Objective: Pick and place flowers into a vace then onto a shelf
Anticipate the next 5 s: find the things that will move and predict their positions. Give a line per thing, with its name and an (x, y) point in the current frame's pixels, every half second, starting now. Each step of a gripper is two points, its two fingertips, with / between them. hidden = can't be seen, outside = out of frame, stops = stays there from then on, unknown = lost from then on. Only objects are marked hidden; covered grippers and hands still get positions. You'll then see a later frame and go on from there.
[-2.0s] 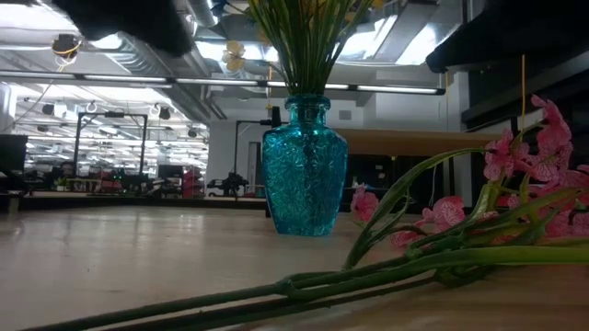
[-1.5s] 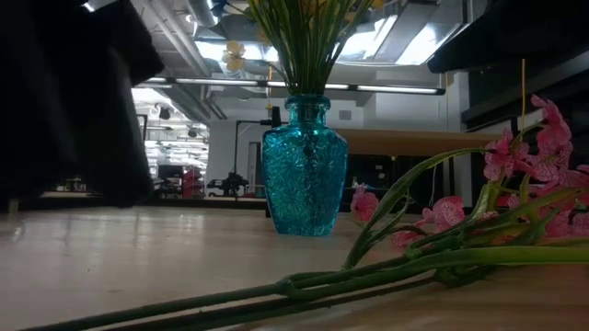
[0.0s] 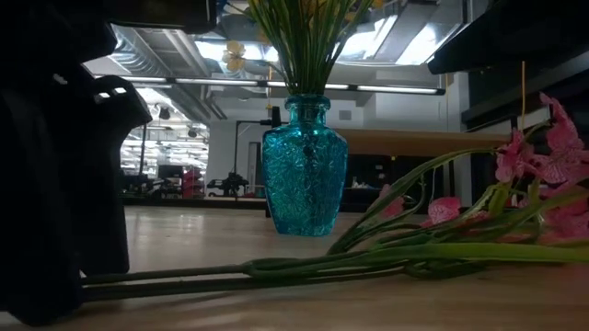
pink flower stem: (442, 230) (431, 226) (420, 223) (430, 164) (469, 23) hidden (158, 24) (177, 31) (196, 27) (216, 23) (236, 18)
robot's left gripper: (106, 305)/outside (81, 317)/(78, 320) (36, 259)/(34, 259) outside outside outside outside outside outside outside outside
robot's right gripper: (433, 64)/(428, 71) (433, 64)/(428, 71) outside/(434, 16) outside outside (569, 27)/(529, 58) outside outside outside outside outside

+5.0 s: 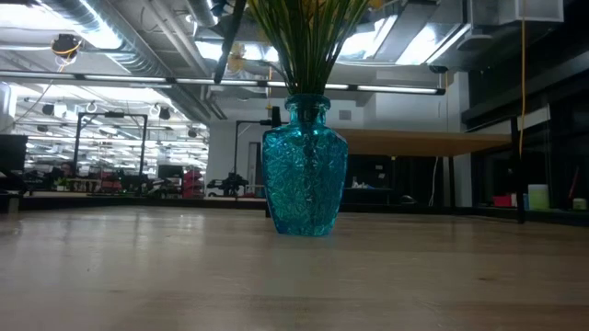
pink flower stem: (236, 18) (255, 23) (257, 27) (236, 23) (291, 31) (368, 49) (422, 38) (375, 23) (357, 24) (347, 28) (345, 33)

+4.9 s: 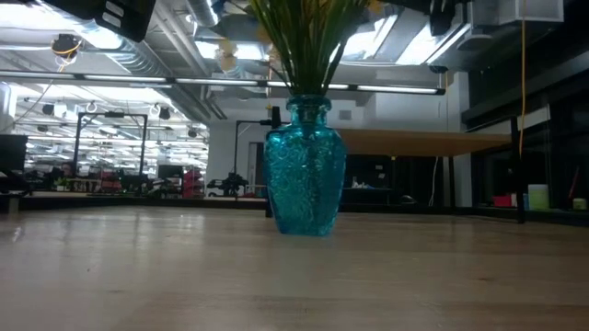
pink flower stem: (345, 32) (343, 36) (342, 38) (342, 40) (342, 42) (342, 44) (342, 46) (343, 47) (346, 45) stops
blue glass vase: (306, 168) (314, 169) (320, 169) (323, 169) (328, 169) (328, 169) (328, 170) (329, 170) (334, 169) stops
yellow and blue flower bouquet: (306, 39) (313, 39) (322, 40) (325, 40) (328, 41) (329, 42) (329, 43) (330, 43) (335, 42) stops
robot's right gripper: outside (333, 27)/(333, 27) (324, 56)/(324, 56) (325, 58)/(325, 58) (327, 67)/(327, 67) (321, 81)/(321, 81) (317, 75)/(321, 79) (316, 67)/(326, 78) (319, 68)/(329, 79) (339, 48)/(344, 61) (347, 53)/(351, 63)

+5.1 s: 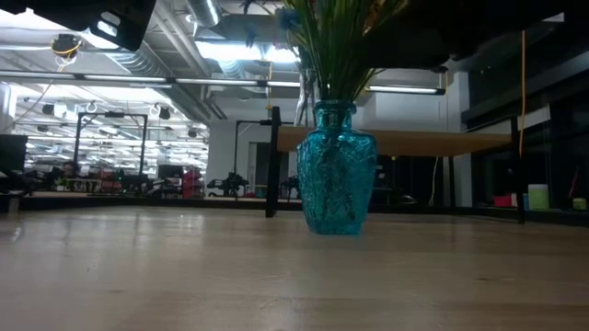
robot's left gripper: outside outside outside (112, 38)/(112, 38) (144, 43)/(144, 43) (167, 59)/(167, 59) (198, 76)/(198, 76) (204, 80)/(204, 80) stops
robot's right gripper: (349, 54)/(352, 64) (379, 34)/(375, 51) (417, 54)/(407, 75) (426, 56)/(423, 63) (404, 63)/(403, 65) (399, 57)/(394, 80) (371, 97)/(376, 119) (349, 104)/(360, 121) (321, 119)/(336, 130) (316, 123)/(332, 134) (314, 121)/(328, 130)

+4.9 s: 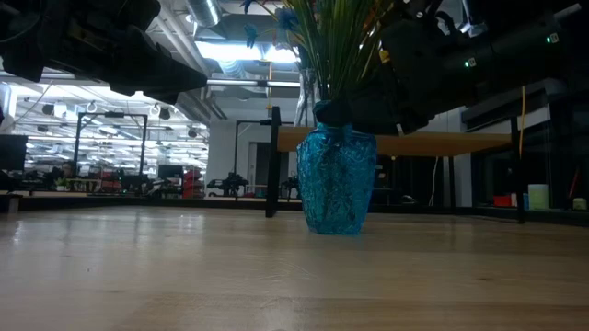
pink flower stem: (348, 46) (341, 46) (329, 46) (331, 46) (337, 20) (375, 6) hidden hidden hidden hidden hidden
blue glass vase: (337, 169) (337, 169) (341, 167) (341, 168) (340, 132) (371, 85) (421, 50) (442, 48) (448, 46) (450, 49) (449, 53)
yellow and blue flower bouquet: (340, 42) (334, 42) (321, 42) (322, 42) (331, 18) (371, 5) hidden hidden hidden hidden hidden
robot's right gripper: (314, 120)/(329, 130) (316, 120)/(325, 127) (317, 121)/(325, 126) (320, 125)/(327, 130) (321, 82)/(328, 91) (356, 37)/(361, 50) (408, 5)/(412, 19) (432, 4)/(438, 15) (439, 4)/(447, 13) (443, 8)/(453, 16) (440, 16)/(451, 22)

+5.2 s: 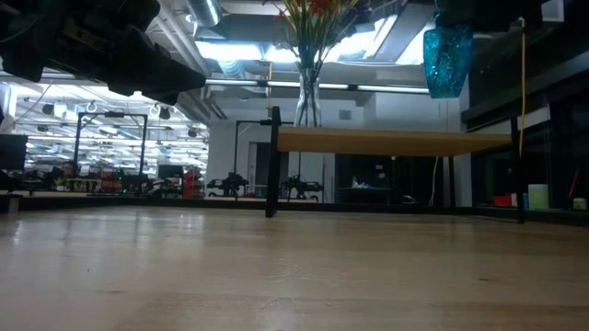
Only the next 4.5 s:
pink flower stem: hidden (440, 9) (428, 17) (428, 23) (428, 26) (426, 29) (424, 31) stops
blue glass vase: (448, 54) (433, 68) (425, 83) (427, 94) (429, 102) (427, 105) (423, 107) stops
yellow and blue flower bouquet: hidden (436, 7) (425, 15) (423, 21) (424, 26) (423, 29) (421, 31) stops
robot's right gripper: (439, 19)/(450, 25) (425, 34)/(437, 38) (415, 52)/(427, 54) (417, 62)/(427, 65) (420, 76)/(430, 78) (416, 80)/(427, 83) (415, 86)/(427, 88) (411, 86)/(426, 90) (408, 86)/(423, 90) (412, 78)/(426, 83)

